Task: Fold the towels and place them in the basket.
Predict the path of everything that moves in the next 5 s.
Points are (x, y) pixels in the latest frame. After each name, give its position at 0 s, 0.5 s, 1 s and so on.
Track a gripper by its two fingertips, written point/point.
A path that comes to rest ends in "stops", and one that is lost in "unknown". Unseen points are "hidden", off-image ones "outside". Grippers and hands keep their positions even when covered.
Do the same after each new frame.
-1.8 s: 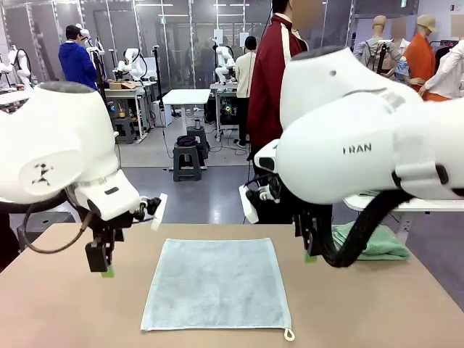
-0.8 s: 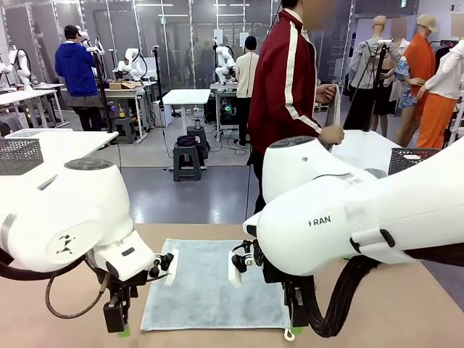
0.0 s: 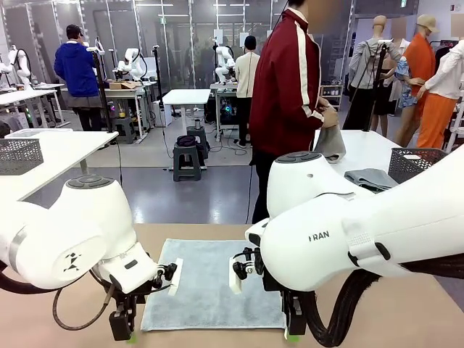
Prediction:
light blue towel: (218, 286) (218, 286) (218, 286) (218, 286) (218, 286) (218, 286) (218, 286) (218, 286) (218, 284) (218, 280) (218, 276)
robot's left gripper: (131, 343)/(142, 306) (138, 346)/(148, 308) outside/(150, 316) outside/(152, 317) outside/(153, 317) outside/(150, 318) (146, 344)/(151, 324) (150, 328)/(150, 328) (149, 329)/(150, 326) (151, 314)/(152, 311) (154, 296)/(154, 294)
robot's right gripper: (287, 313)/(291, 340) (284, 317)/(287, 343) (282, 318)/(284, 343) (280, 317)/(284, 342) (282, 316)/(286, 342) (283, 315)/(287, 341) (284, 325)/(285, 335) (284, 328)/(284, 330) (284, 326)/(285, 329) (285, 306)/(285, 308) (282, 290)/(283, 292)

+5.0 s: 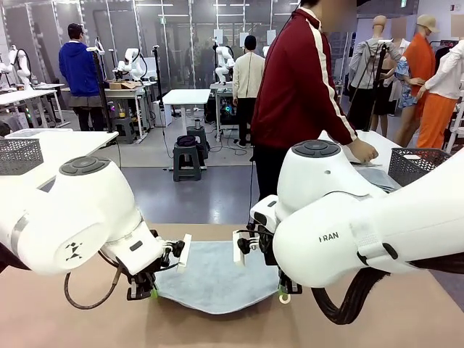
light blue towel: (218, 276) (218, 276) (218, 274) (217, 270) (216, 265) (215, 263) (215, 261) (214, 257) (214, 252) stops
robot's left gripper: (154, 296)/(154, 294) (153, 296)/(154, 294) (154, 293)/(155, 291) (160, 271)/(160, 269) (163, 245)/(163, 243) (161, 234)/(161, 233) (162, 236)/(162, 235) (169, 231)/(169, 229) (164, 227)/(164, 226) (162, 230)/(162, 229) (166, 233)/(166, 228)
robot's right gripper: (282, 290)/(283, 292) (282, 290)/(283, 292) (279, 286)/(280, 289) (263, 266)/(263, 268) (264, 241)/(264, 243) (263, 233)/(264, 234) (262, 234)/(263, 235) (256, 233)/(256, 234) (261, 229)/(261, 230) (269, 229)/(269, 230) (270, 227)/(270, 230)

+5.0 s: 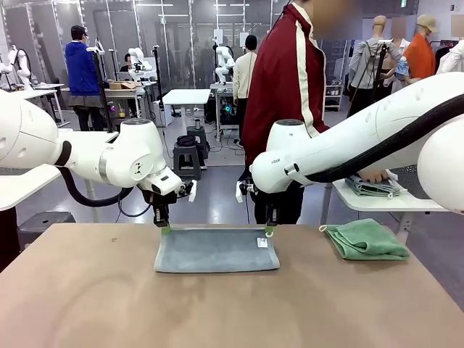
robot's left gripper: (166, 233)/(166, 228) (169, 229)/(171, 215) (161, 210)/(164, 195) (136, 206)/(139, 192) (133, 210)/(137, 198) (112, 209)/(122, 194) stops
robot's right gripper: (270, 227)/(270, 230) (269, 219)/(269, 230) (297, 210)/(293, 216) (298, 214)/(287, 212) (281, 220)/(269, 215) (288, 222)/(267, 212) (298, 226)/(270, 212) (298, 224)/(270, 210) (284, 242)/(254, 232) (283, 254)/(253, 246) (280, 250)/(251, 245)

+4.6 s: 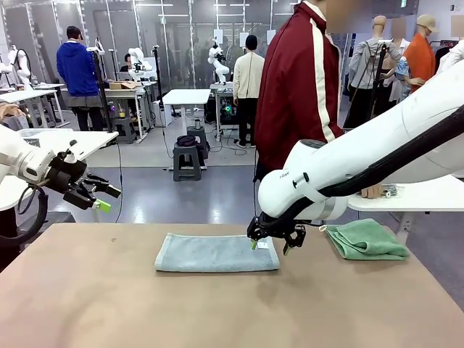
light blue towel: (218, 253) (218, 253) (218, 253) (218, 253) (218, 253) (218, 253) (225, 252) (233, 251) (227, 252) (221, 253) (217, 254)
robot's right gripper: (283, 253)/(254, 246) (279, 250)/(251, 245) (280, 252)/(254, 249) (275, 254)/(255, 251) (269, 253)/(260, 252) (265, 253)/(263, 252) (268, 252)/(266, 251) (284, 243)/(282, 243) (275, 223)/(273, 223) (243, 217)/(241, 217) (218, 240)/(216, 240)

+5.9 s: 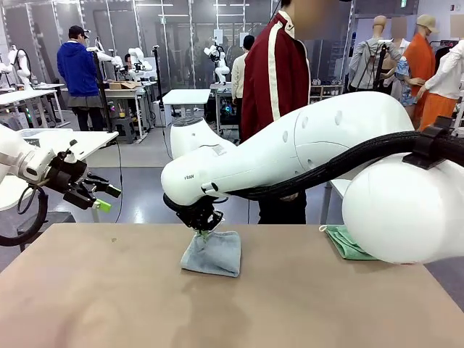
robot's right gripper: (206, 235)/(199, 234) (209, 237)/(192, 233) (232, 224)/(213, 220) (256, 225)/(236, 221) (256, 225)/(236, 221) (256, 225)/(236, 221) (256, 226)/(235, 222) (249, 242)/(229, 237) (244, 254)/(225, 248) (246, 257)/(227, 251) (241, 256)/(227, 252)

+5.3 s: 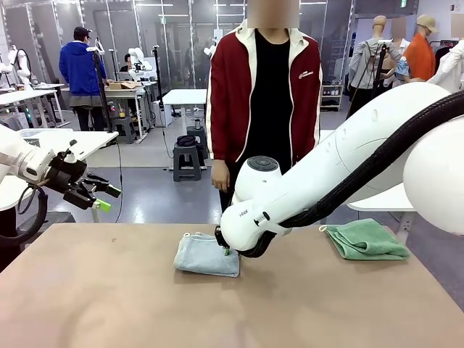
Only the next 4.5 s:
light blue towel: (209, 254) (230, 246) (252, 237) (274, 228) (299, 220) (302, 219) (318, 212) (328, 214) (336, 218) (344, 223)
robot's right gripper: (236, 254)/(230, 252) (234, 254)/(232, 254) (255, 233)/(254, 233) (290, 206)/(289, 206) (306, 196)/(305, 196) (305, 197)/(303, 197) (321, 190)/(319, 190) (334, 195)/(333, 196) (350, 201)/(348, 201) (363, 211)/(362, 211)

